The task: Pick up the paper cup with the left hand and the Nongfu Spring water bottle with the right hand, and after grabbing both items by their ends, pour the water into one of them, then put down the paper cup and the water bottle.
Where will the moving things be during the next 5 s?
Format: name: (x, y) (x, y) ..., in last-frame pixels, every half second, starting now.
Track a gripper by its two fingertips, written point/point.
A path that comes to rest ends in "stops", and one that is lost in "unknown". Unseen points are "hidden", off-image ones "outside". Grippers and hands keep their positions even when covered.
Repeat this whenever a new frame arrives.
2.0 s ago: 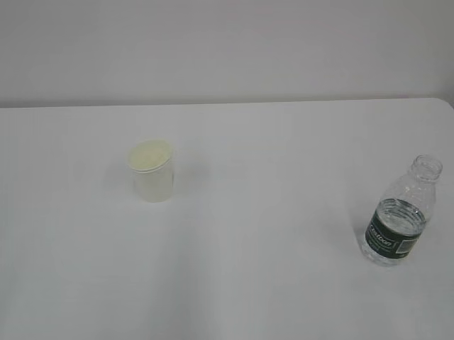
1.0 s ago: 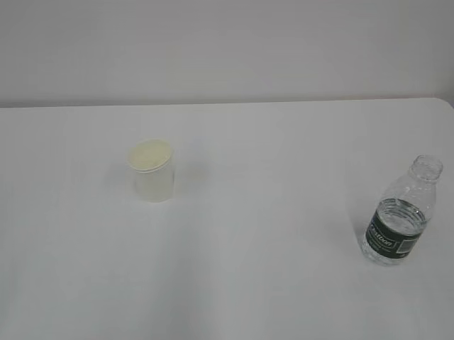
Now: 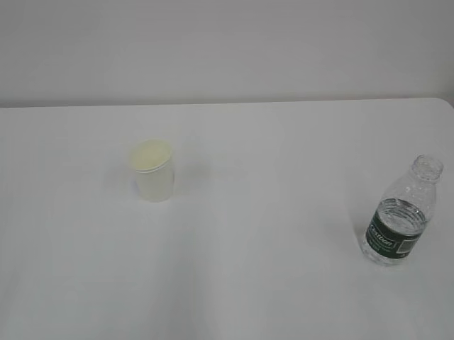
robot's left gripper: outside outside outside outside outside outside/(14, 161) outside/(35, 210) (11, 216)/(48, 228) (47, 240)/(79, 254) (78, 248)/(108, 260) (106, 205)/(136, 214)

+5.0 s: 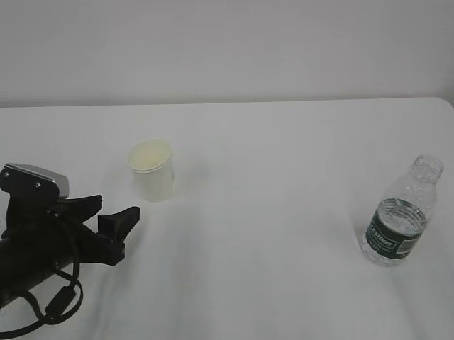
robot's left gripper: (105, 204)/(135, 213) (94, 199)/(125, 204) (115, 202)/(137, 208) (127, 206)/(159, 217) (132, 192)/(164, 201) (134, 175)/(166, 183) (145, 169)/(176, 177) (145, 168)/(175, 176) (149, 168)/(175, 174) (156, 169)/(178, 176) (148, 169)/(171, 176)

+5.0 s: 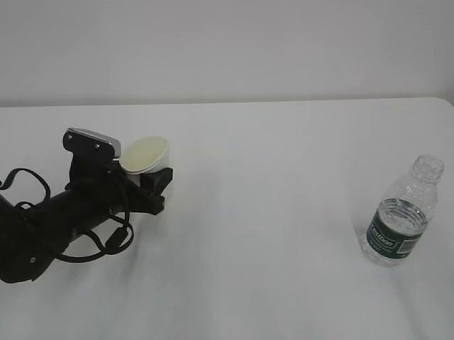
white paper cup: (147, 168) (132, 147) (119, 139) (118, 139) (122, 140) (127, 142) (127, 139) (126, 136) stops
robot's left gripper: (148, 169)/(171, 176) (131, 147)/(156, 154) (118, 140)/(143, 146) (118, 139)/(144, 146) (122, 139)/(147, 147) (126, 140)/(151, 149) (126, 134)/(150, 143) stops
robot's right gripper: outside outside outside (448, 136)/outside (438, 199)/outside (429, 224)/outside (403, 240)/(446, 225) (388, 264)/(428, 251) (387, 252)/(428, 240) (384, 238)/(425, 227) (371, 248)/(410, 238)

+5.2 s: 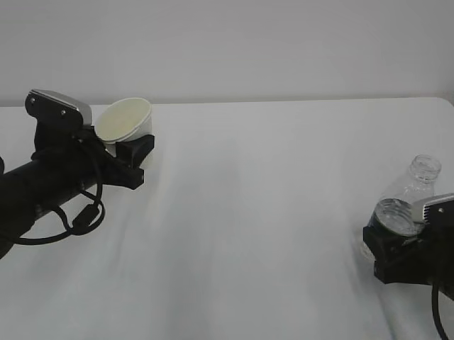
white paper cup: (126, 132) (126, 132) (134, 137) (153, 157) (173, 178) (186, 197) (190, 210) (200, 211) (212, 211) (214, 212) (216, 212)
clear water bottle with green label: (399, 213) (397, 213) (391, 215) (386, 207) (380, 200) (367, 187) (346, 169) (335, 164) (326, 160) (325, 164) (314, 151)
robot's left gripper: (127, 132)/(151, 141) (128, 132)/(151, 141) (134, 134)/(157, 144) (156, 145)/(177, 159) (182, 171)/(198, 189) (196, 191)/(208, 213) (199, 201)/(210, 224) (218, 206)/(229, 232) (219, 203)/(229, 229) (221, 205)/(232, 231) (224, 204)/(235, 229)
robot's right gripper: (365, 237)/(403, 227) (363, 235)/(397, 226) (359, 236)/(388, 227) (352, 240)/(379, 230) (353, 222)/(381, 211) (339, 211)/(365, 197) (317, 199)/(338, 183) (311, 200)/(332, 182) (302, 195)/(320, 177) (303, 200)/(320, 181) (299, 187)/(316, 166)

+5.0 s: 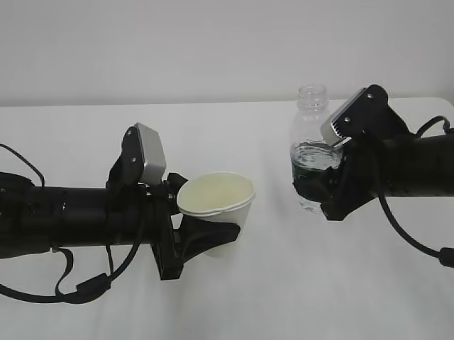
white paper cup: (216, 212) (215, 210) (217, 209) (221, 208) (229, 212) (229, 213) (236, 222) (250, 236) stops
clear water bottle with green label: (314, 152) (312, 144) (310, 139) (309, 140) (302, 152) (294, 157) (288, 152) (282, 148) (277, 149) (274, 150) (273, 147)
robot's left gripper: (224, 204)/(235, 230) (221, 196)/(234, 220) (221, 201)/(233, 224) (226, 196)/(238, 220) (237, 203)/(249, 228) (237, 203)/(249, 228) (237, 209)/(249, 235) (260, 226)/(270, 258) (260, 226)/(270, 258) (260, 226)/(270, 259) (262, 229)/(271, 262)
robot's right gripper: (298, 189)/(315, 167) (299, 180)/(316, 158) (299, 175)/(313, 151) (299, 176)/(313, 150) (295, 187)/(308, 162) (283, 195)/(295, 171) (278, 186)/(288, 158) (278, 180)/(285, 150) (273, 176)/(277, 143) (268, 169)/(270, 135) (268, 165)/(268, 131)

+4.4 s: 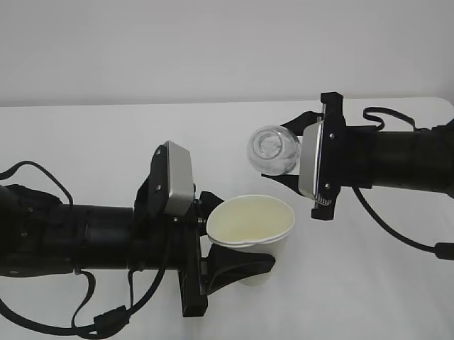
white paper cup: (251, 237) (252, 238) (252, 240) (254, 241) (255, 241) (255, 245) (255, 245) (255, 242) (255, 241) (255, 241) (255, 245)
clear water bottle with green label: (274, 150) (273, 147) (273, 144) (271, 142) (269, 140) (268, 137) (268, 135) (267, 133) (267, 131) stops
robot's left gripper: (260, 226)/(270, 259) (262, 229)/(271, 262) (262, 229)/(271, 263) (265, 231)/(273, 266) (266, 230)/(275, 264) (267, 234)/(275, 270) (267, 234)/(275, 269) (267, 230)/(275, 265) (267, 230)/(275, 265) (267, 230)/(275, 265) (267, 233)/(275, 268)
robot's right gripper: (268, 171)/(270, 137) (269, 166)/(269, 132) (264, 155)/(264, 121) (263, 145)/(263, 111) (262, 142)/(261, 109) (260, 136)/(259, 103) (258, 128)/(258, 95) (259, 128)/(258, 95) (258, 126)/(257, 94) (256, 123)/(256, 90) (256, 122)/(256, 90)

